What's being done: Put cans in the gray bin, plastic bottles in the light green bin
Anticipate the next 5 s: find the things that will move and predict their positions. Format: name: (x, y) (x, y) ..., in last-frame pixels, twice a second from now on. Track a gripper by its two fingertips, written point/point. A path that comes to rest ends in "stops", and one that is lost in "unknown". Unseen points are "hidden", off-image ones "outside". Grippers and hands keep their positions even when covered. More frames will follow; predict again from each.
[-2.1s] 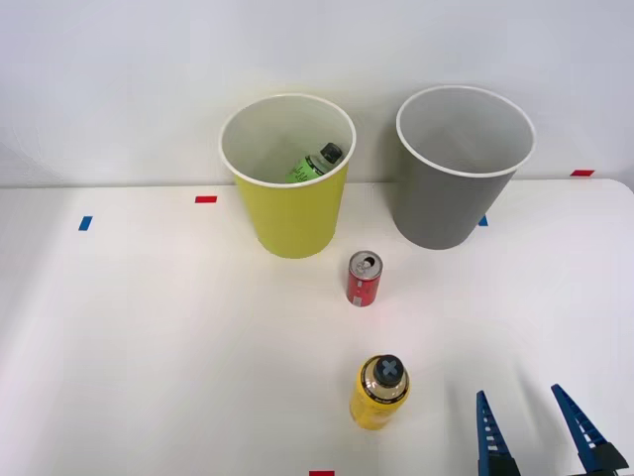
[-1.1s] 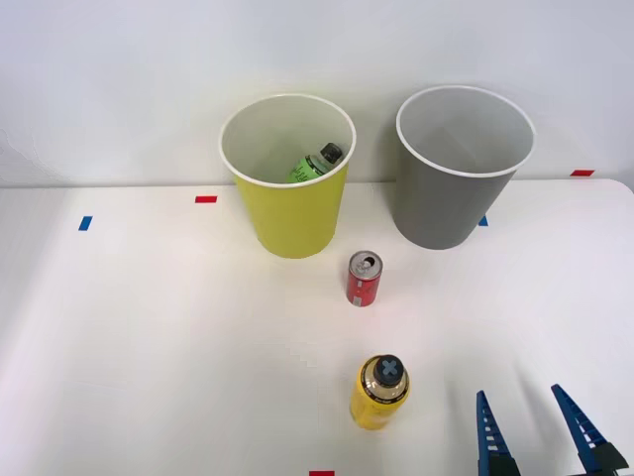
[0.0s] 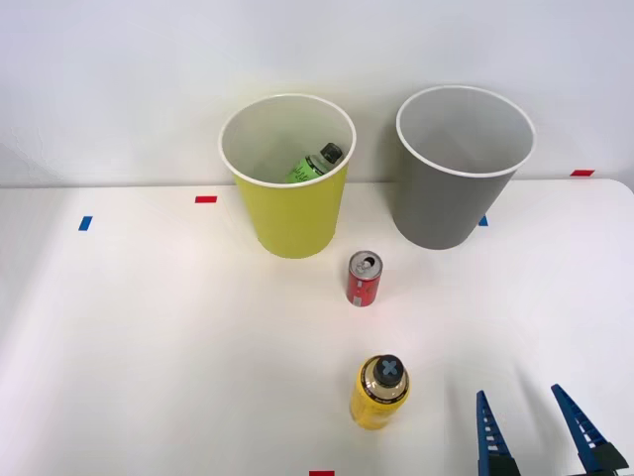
yellow-labeled plastic bottle: (379, 393) (379, 393) (379, 393) (379, 393) (379, 393) (379, 393) (379, 393) (379, 393) (379, 393) (383, 390) (392, 386)
robot's right gripper: (485, 396)/(553, 390) (485, 396)/(553, 390) (481, 405)/(548, 400) (473, 412)/(535, 386) (461, 455)/(513, 399) outside/(500, 411) (422, 469)/(480, 407) (388, 437)/(441, 378) (356, 420)/(408, 361) (340, 392)/(387, 341) (368, 371)/(379, 360)

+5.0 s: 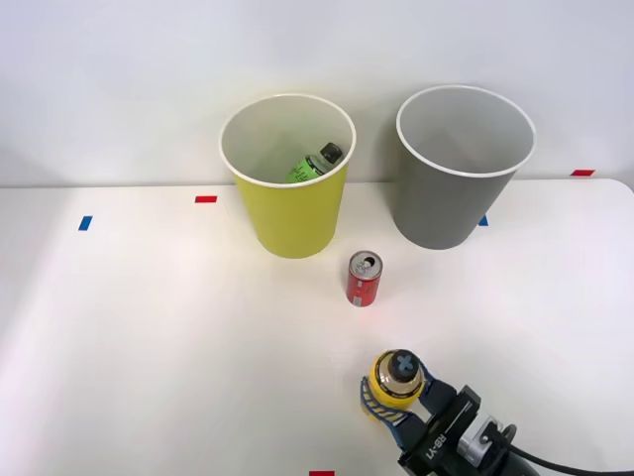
yellow-labeled plastic bottle: (392, 386) (381, 366) (363, 319) (329, 217) (292, 127) (270, 78) (260, 55) (277, 115) (289, 158) (294, 163) (294, 163)
robot's right gripper: (368, 371)/(379, 360) (361, 360)/(371, 349) (337, 298)/(348, 289) (298, 188)/(311, 181) (266, 93)/(280, 87) (241, 47)/(254, 44) (241, 31)/(254, 27) (214, 40)/(280, 21) (212, 38)/(282, 15) (238, 23)/(315, 2) (335, 79)/(409, 66)

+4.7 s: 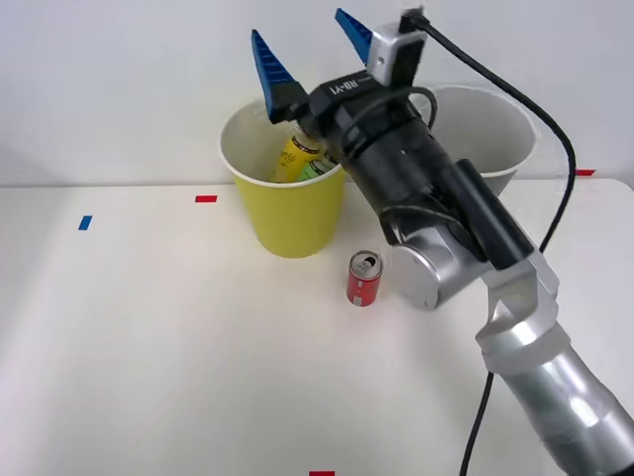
robot's right gripper: (264, 38)/(341, 19) (367, 106)/(439, 95) (433, 198)/(502, 192) (467, 269)/(538, 269) (479, 294)/(550, 297) (478, 302)/(549, 301) (472, 306)/(544, 304) (460, 321)/(527, 319) (443, 349)/(507, 341) (441, 375)/(507, 361) (461, 402)/(530, 394)

